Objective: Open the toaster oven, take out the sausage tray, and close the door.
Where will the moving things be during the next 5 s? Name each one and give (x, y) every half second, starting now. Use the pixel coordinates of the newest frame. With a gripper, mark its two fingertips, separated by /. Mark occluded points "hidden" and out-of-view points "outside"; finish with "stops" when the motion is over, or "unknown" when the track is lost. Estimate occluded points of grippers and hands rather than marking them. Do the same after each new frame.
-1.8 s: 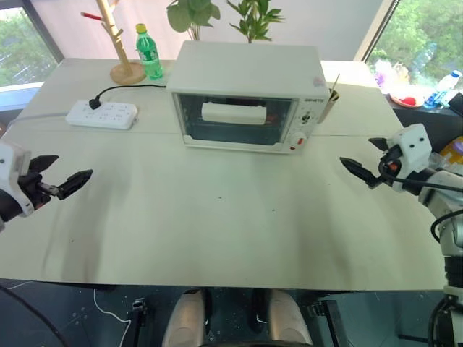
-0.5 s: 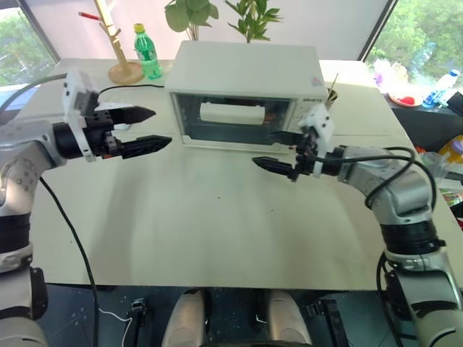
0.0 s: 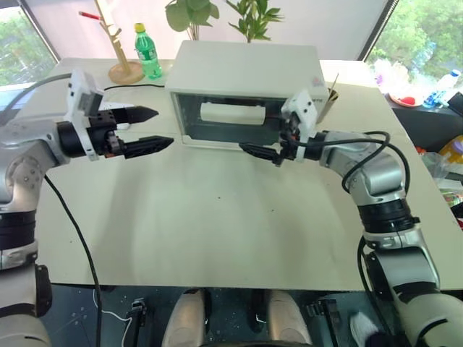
glass oven door with white handle: (233, 121) (229, 127) (229, 135) (230, 142) (228, 151) (228, 167) (229, 173) (226, 173) stops
left gripper: (159, 113)/(174, 140) (163, 110)/(179, 135) (191, 101)/(190, 106) (193, 116)/(192, 122) (197, 140)/(195, 143) (199, 159)/(200, 164) (191, 149)/(199, 167) (172, 127)/(185, 152) (163, 123)/(178, 146) (167, 122)/(182, 145) (170, 121)/(185, 145)
right gripper: (260, 120)/(239, 145) (255, 129)/(230, 155) (254, 146)/(229, 168) (275, 157)/(253, 180) (305, 167)/(286, 191) (322, 155)/(301, 178) (315, 143)/(292, 168) (264, 127)/(248, 159) (230, 118)/(220, 147) (223, 119)/(218, 140) (216, 119)/(216, 133)

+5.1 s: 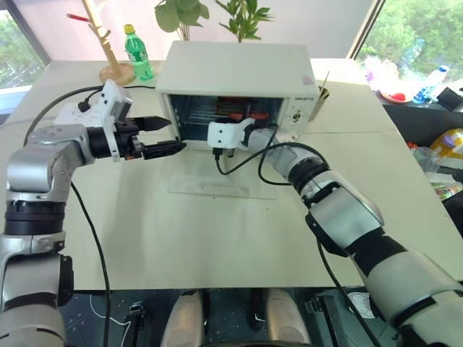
ridged metal tray: (228, 112) (225, 114) (227, 129) (231, 145) (235, 162) (232, 167) (231, 167) (232, 165) (216, 171) (170, 184) (117, 194)
red sausage: (248, 116) (247, 120) (251, 135) (258, 149) (265, 163) (262, 166) (264, 167) (268, 167) (255, 173) (213, 172) (163, 169)
red sausage: (237, 98) (234, 100) (234, 113) (236, 128) (238, 142) (233, 146) (241, 156) (253, 166) (240, 172) (197, 177) (147, 179)
left gripper: (172, 122)/(187, 145) (182, 117)/(193, 137) (181, 129)/(188, 145) (173, 149)/(175, 158) (165, 169)/(161, 171) (194, 172)/(189, 179) (207, 173)/(203, 179) (215, 176)/(213, 180) (203, 183)/(201, 187) (166, 199)/(164, 203) (122, 212)/(121, 217)
right gripper: (216, 120)/(216, 130) (214, 125)/(215, 131) (218, 142)/(221, 147) (227, 160)/(231, 167) (237, 179)/(241, 186) (233, 184)/(238, 191) (234, 184)/(238, 191) (235, 182)/(240, 192) (250, 167)/(250, 199) (277, 174)/(269, 201) (292, 179)/(279, 202)

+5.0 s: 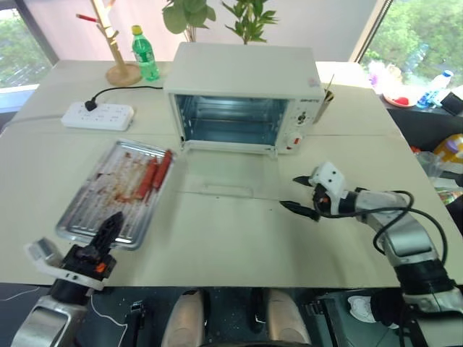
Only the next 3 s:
glass oven door with white handle: (228, 173) (228, 154) (234, 121) stops
ridged metal tray: (117, 194) (96, 196) (101, 205) (171, 200) (218, 200) (236, 199) (236, 199)
red sausage: (163, 169) (144, 171) (149, 181) (213, 192) (254, 209) (268, 214) (265, 213)
red sausage: (147, 179) (127, 182) (132, 190) (195, 196) (238, 205) (253, 207) (252, 207)
left gripper: (122, 212)/(121, 217) (103, 216)/(103, 221) (103, 222)/(103, 227) (161, 213)/(159, 218) (202, 208)/(199, 210) (216, 201)/(212, 203) (208, 194)/(201, 198)
right gripper: (292, 179)/(279, 202) (283, 159)/(268, 179) (279, 154)/(264, 177) (302, 169)/(292, 197) (322, 181)/(307, 209) (329, 185)/(311, 213) (326, 185)/(307, 213)

